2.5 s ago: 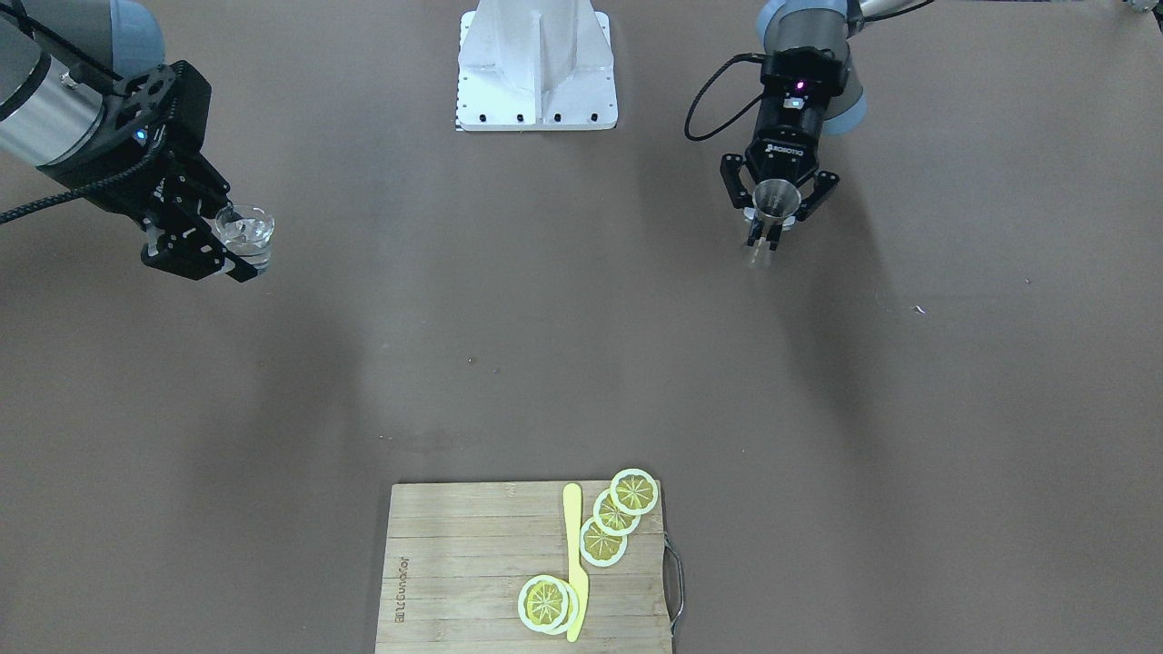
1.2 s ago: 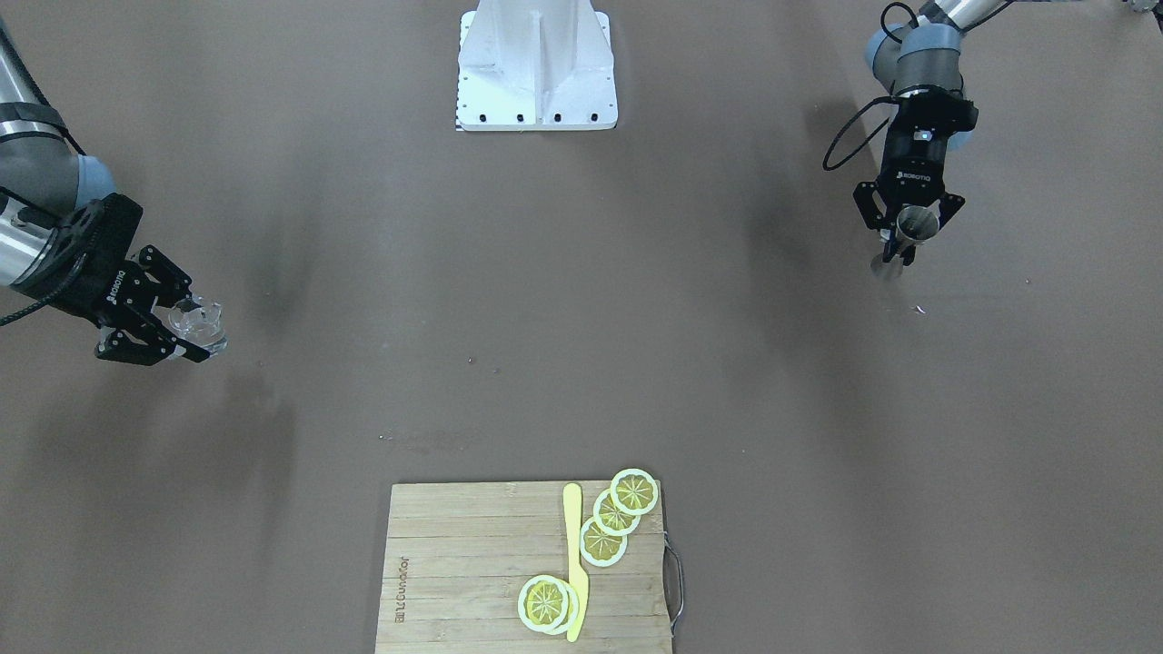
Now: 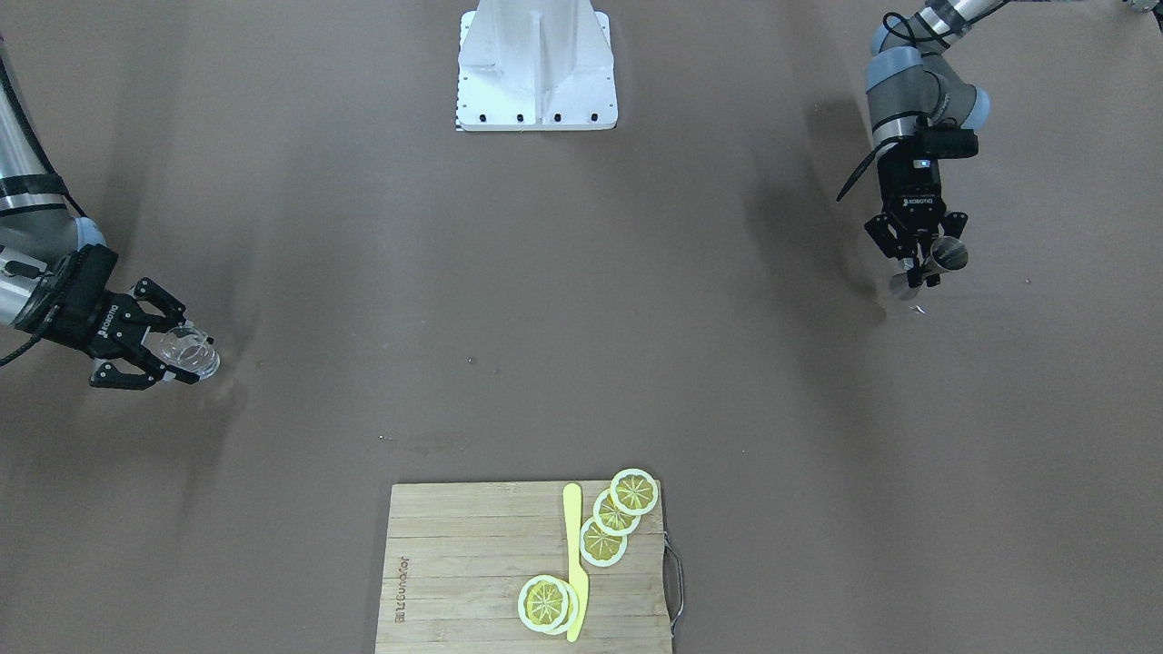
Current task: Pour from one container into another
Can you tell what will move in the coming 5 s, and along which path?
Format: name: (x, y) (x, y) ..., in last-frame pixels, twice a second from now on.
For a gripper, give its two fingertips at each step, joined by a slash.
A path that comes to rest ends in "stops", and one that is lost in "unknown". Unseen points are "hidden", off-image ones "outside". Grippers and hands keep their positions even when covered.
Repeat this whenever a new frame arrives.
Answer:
steel double-cone jigger: (930, 267) (922, 260) (914, 254) (905, 247) stops
robot's left gripper: (932, 287)/(917, 288) (917, 271)/(903, 272) (916, 268)/(902, 269) (912, 267)/(899, 268) (908, 267)/(895, 268) (905, 266)/(892, 267) (904, 266)/(890, 267) (906, 264)/(883, 265) (920, 239)/(861, 241) (923, 198)/(863, 193) (976, 192)/(916, 185)
robot's right gripper: (221, 344)/(209, 375) (222, 343)/(210, 374) (227, 343)/(215, 374) (238, 342)/(226, 372) (245, 332)/(226, 380) (248, 324)/(226, 382) (241, 322)/(219, 379) (215, 324)/(190, 383) (179, 330)/(146, 393) (128, 346)/(74, 416) (12, 395)/outside

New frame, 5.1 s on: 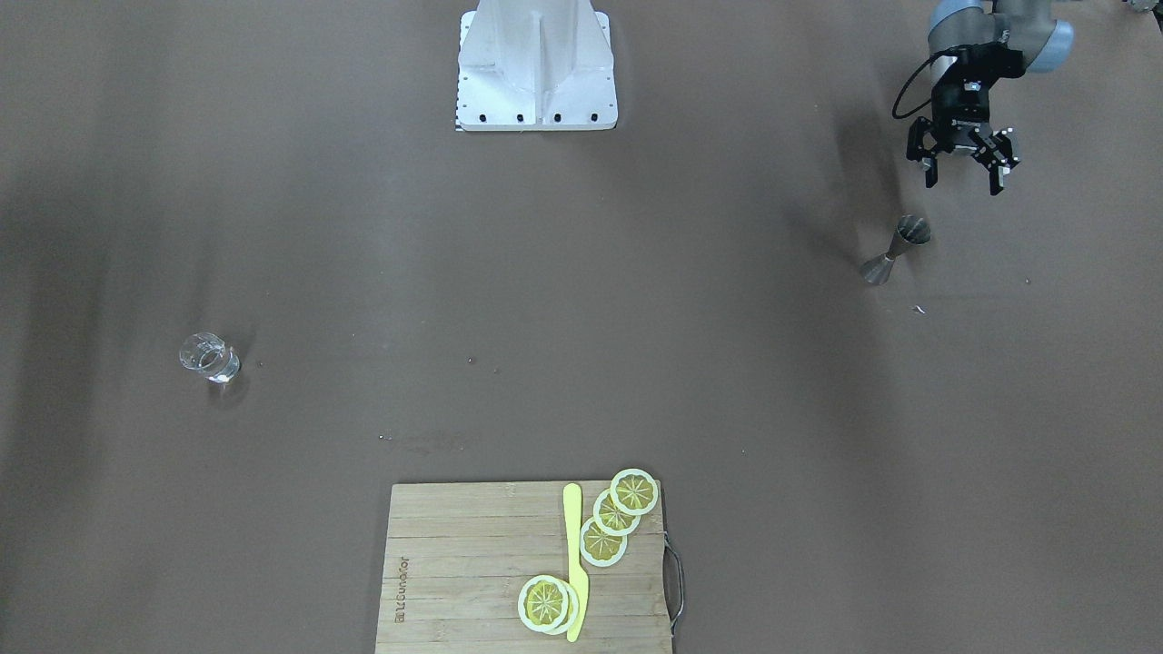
robot's left gripper: (990, 193)/(929, 186) (1038, 206)/(978, 201) (1059, 222)/(1003, 223) (1057, 223)/(997, 225) (1048, 224)/(990, 219) (1024, 250)/(974, 237) (1045, 246)/(1000, 240) (1096, 239)/(1043, 234) outside/(1154, 215) outside outside

